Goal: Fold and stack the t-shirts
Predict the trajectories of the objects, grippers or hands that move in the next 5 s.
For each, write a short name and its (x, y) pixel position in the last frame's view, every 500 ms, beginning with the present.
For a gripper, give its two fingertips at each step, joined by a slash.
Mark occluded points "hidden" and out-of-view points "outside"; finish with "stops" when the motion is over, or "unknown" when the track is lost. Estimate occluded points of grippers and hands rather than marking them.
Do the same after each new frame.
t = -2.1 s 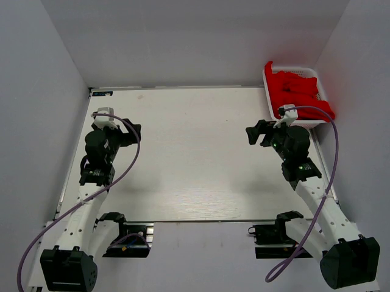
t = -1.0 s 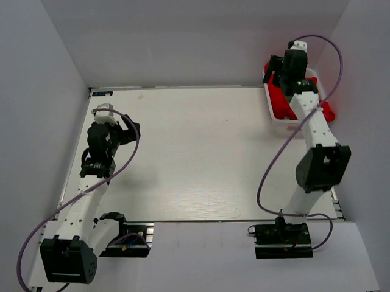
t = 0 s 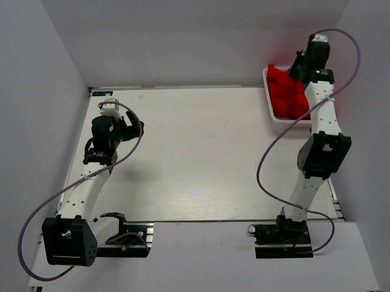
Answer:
red t-shirt: (291, 91) (287, 63) (226, 97) (207, 155) (207, 163) (207, 164) (206, 163) (205, 153) (204, 134) (164, 127) (114, 132)
robot's left gripper: (124, 126)/(142, 123) (128, 124)/(146, 122) (132, 127)/(148, 124) (141, 137)/(155, 134) (160, 131)/(175, 130) (180, 138)/(192, 138) (189, 142)/(189, 142) (181, 119)/(181, 119) (168, 98)/(168, 98) (128, 67)/(128, 67) (114, 56)/(114, 56)
robot's right gripper: (293, 72)/(293, 72) (305, 2)/(305, 2) (236, 67)/(236, 67) (211, 146)/(222, 142) (230, 143)/(246, 142) (226, 182)/(241, 179) (216, 188)/(226, 184) (241, 163)/(241, 163) (256, 133)/(256, 133) (303, 93)/(303, 93) (336, 76)/(336, 76)

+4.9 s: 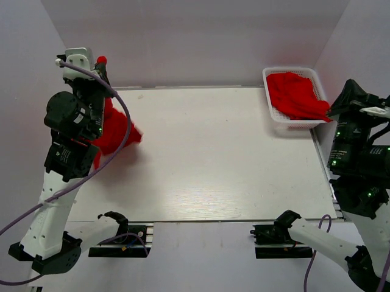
red t-shirt: (107, 128) (135, 146) (162, 149) (163, 149) (163, 149) (163, 149) (163, 149) (163, 149) (163, 149) (164, 148) (175, 124)
robot's left gripper: (104, 61)/(104, 61) (177, 75)/(177, 75) (210, 123)/(222, 131) (153, 123)/(173, 124) (155, 152)/(172, 152) (155, 154)/(172, 156) (158, 157)/(170, 160) (162, 157)/(162, 157) (162, 152)/(162, 152) (161, 148)/(161, 148) (148, 90)/(148, 90)
robot's right gripper: (348, 78)/(348, 78) (287, 92)/(287, 92) (268, 111)/(268, 111) (232, 123)/(253, 121) (227, 129)/(245, 129) (231, 125)/(248, 127) (231, 124)/(247, 126) (229, 126)/(246, 128) (228, 126)/(244, 130) (237, 128)/(239, 128) (243, 86)/(243, 86)

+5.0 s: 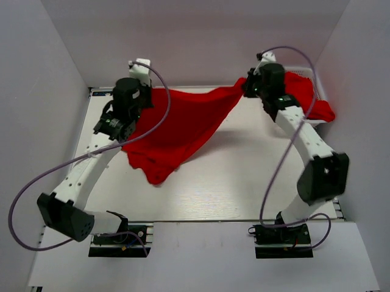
red t-shirt: (174, 125) (196, 87) (210, 118) (200, 166) (197, 171) (196, 171) (194, 167) (188, 142) (188, 147) stops
robot's left gripper: (148, 89)/(148, 89) (106, 44)/(106, 44) (62, 50)/(62, 50) (155, 69)/(155, 69) (147, 94)/(163, 97) (149, 138)/(167, 137) (156, 140)/(172, 138) (172, 98)/(186, 98) (186, 96)/(198, 99) (157, 99)/(174, 101) (143, 143)/(161, 141)
robot's right gripper: (243, 86)/(243, 86) (285, 50)/(285, 50) (348, 52)/(348, 52) (250, 87)/(251, 86) (230, 99)/(247, 97) (222, 108)/(237, 106) (218, 124)/(232, 125) (223, 150)/(238, 152) (212, 171)/(227, 170) (211, 136)/(228, 135) (215, 130)/(231, 130)

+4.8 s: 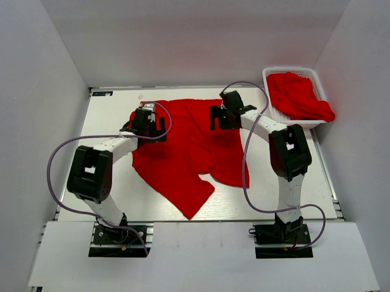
red t-shirt: (188, 149) (187, 143) (188, 137) (189, 134) (189, 134) (189, 134) (189, 134) (189, 134) (190, 132) (190, 126) (191, 119)
robot's left gripper: (147, 138)/(165, 137) (136, 140)/(153, 137) (144, 116)/(159, 115) (132, 121)/(150, 117) (126, 187)/(141, 175) (131, 194)/(139, 187) (134, 187)/(134, 187) (136, 182)/(136, 182) (139, 160)/(139, 160) (141, 136)/(141, 136) (142, 116)/(142, 116)
robot's right gripper: (211, 128)/(227, 128) (222, 126)/(237, 128) (232, 119)/(247, 122) (231, 122)/(247, 121) (237, 152)/(253, 154) (245, 152)/(262, 157) (246, 165)/(264, 171) (245, 169)/(254, 173) (248, 167)/(248, 167) (247, 141)/(247, 141) (250, 127)/(250, 127)

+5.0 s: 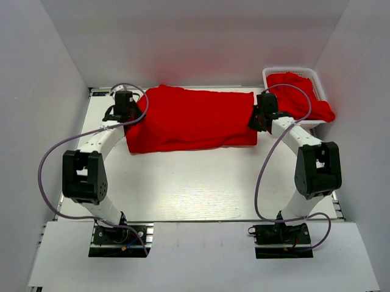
red t-shirt: (191, 119) (191, 117) (190, 116) (190, 115) (190, 114) (190, 114) (192, 132) (195, 161) stops
robot's left gripper: (142, 116)/(142, 116) (138, 106)/(138, 106) (140, 99)/(140, 99) (139, 94)/(139, 94) (132, 103)/(146, 95) (135, 120)/(149, 112) (135, 138)/(149, 130) (122, 180)/(136, 167) (122, 138)/(138, 129) (144, 121)/(157, 122) (154, 126)/(160, 128)
robot's right gripper: (250, 127)/(250, 127) (249, 123)/(249, 123) (244, 121)/(244, 121) (246, 115)/(246, 115) (238, 109)/(253, 112) (232, 124)/(247, 126) (234, 140)/(249, 144) (244, 168)/(260, 175) (245, 139)/(262, 143) (244, 131)/(261, 134) (243, 130)/(260, 133)

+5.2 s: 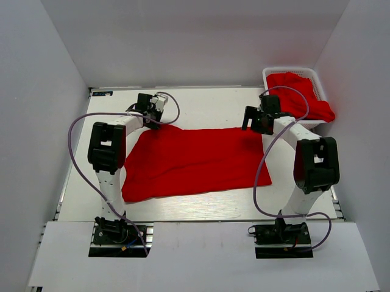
red t-shirt: (195, 162) (195, 162) (195, 162) (195, 161) (195, 161) (196, 167) (196, 167) (197, 170) stops
robot's left gripper: (158, 126)/(158, 126) (158, 126)/(158, 126) (157, 125)/(157, 125) (157, 122)/(157, 122) (153, 128)/(153, 128) (154, 157)/(154, 157) (153, 161)/(153, 161) (161, 186)/(162, 186) (152, 172)/(170, 171) (144, 163)/(162, 159) (143, 162)/(160, 156)
robot's right gripper: (243, 129)/(260, 132) (246, 122)/(262, 126) (245, 125)/(259, 128) (253, 127)/(253, 127) (254, 123)/(254, 123) (254, 129)/(254, 129) (256, 127)/(256, 127) (256, 134)/(256, 134) (252, 139)/(269, 142) (238, 136)/(255, 136) (219, 146)/(234, 143)

